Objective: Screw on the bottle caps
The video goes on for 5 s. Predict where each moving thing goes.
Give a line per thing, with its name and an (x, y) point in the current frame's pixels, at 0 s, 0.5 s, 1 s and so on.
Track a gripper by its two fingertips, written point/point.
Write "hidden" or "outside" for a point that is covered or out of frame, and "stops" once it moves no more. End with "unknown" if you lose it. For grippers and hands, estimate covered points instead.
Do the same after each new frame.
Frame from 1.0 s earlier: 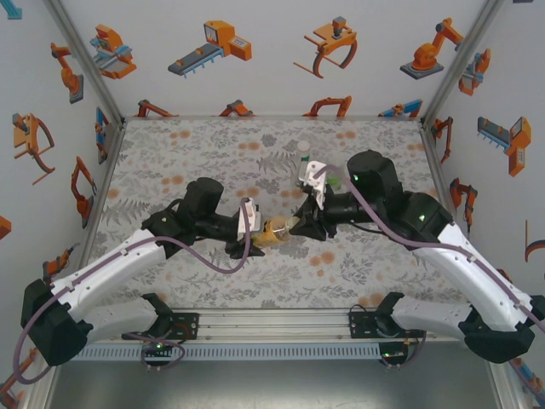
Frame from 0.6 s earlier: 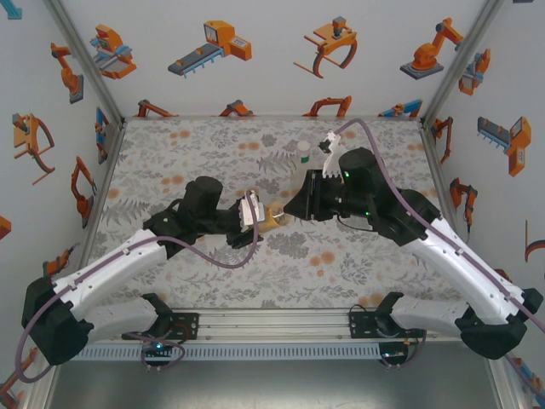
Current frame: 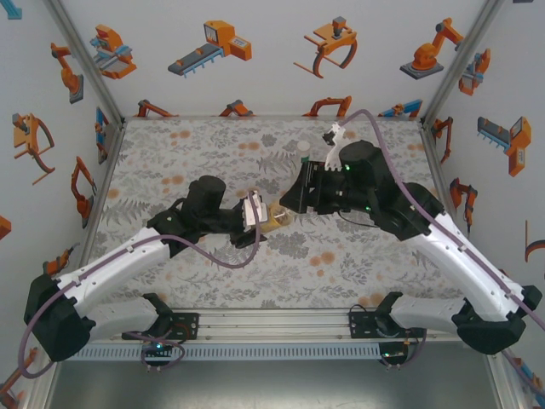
yellow juice bottle: (272, 218) (273, 228) (273, 227) (273, 218) (273, 210) (275, 211) (276, 224) (276, 234) (275, 238) (273, 225) (273, 210)
robot's left gripper: (272, 217)/(274, 235) (275, 232)/(273, 250) (275, 235)/(272, 253) (274, 232)/(272, 250) (270, 209)/(273, 226) (272, 209)/(275, 226) (277, 228)/(275, 246) (276, 237)/(272, 255) (276, 240)/(271, 258) (273, 226)/(273, 243) (271, 205)/(275, 222)
robot's right gripper: (287, 183)/(304, 183) (290, 223)/(294, 200) (286, 230)/(285, 212) (284, 219)/(287, 206) (295, 181)/(304, 182) (296, 178)/(309, 180) (299, 230)/(300, 204) (293, 247)/(285, 227) (290, 244)/(284, 230) (282, 212)/(287, 201) (292, 178)/(302, 181)

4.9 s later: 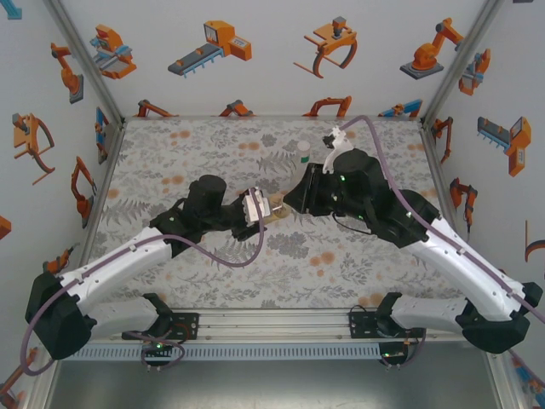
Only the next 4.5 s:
yellow juice bottle: (272, 210) (274, 210) (276, 216) (277, 213) (280, 214) (289, 206) (300, 195) (304, 189) stops
robot's left gripper: (271, 207)/(275, 224) (275, 211)/(277, 228) (280, 216)/(281, 233) (281, 213)/(282, 230) (279, 196)/(285, 230) (267, 194)/(278, 227) (262, 196)/(273, 229) (261, 197)/(273, 230) (231, 181)/(254, 206) (178, 186)/(208, 196)
robot's right gripper: (290, 181)/(299, 182) (285, 183)/(300, 181) (284, 187)/(297, 181) (285, 184)/(296, 180) (286, 181)/(296, 178) (292, 170)/(303, 166) (298, 157)/(308, 154) (294, 158)/(309, 152) (311, 134)/(344, 125) (369, 178)/(401, 179)

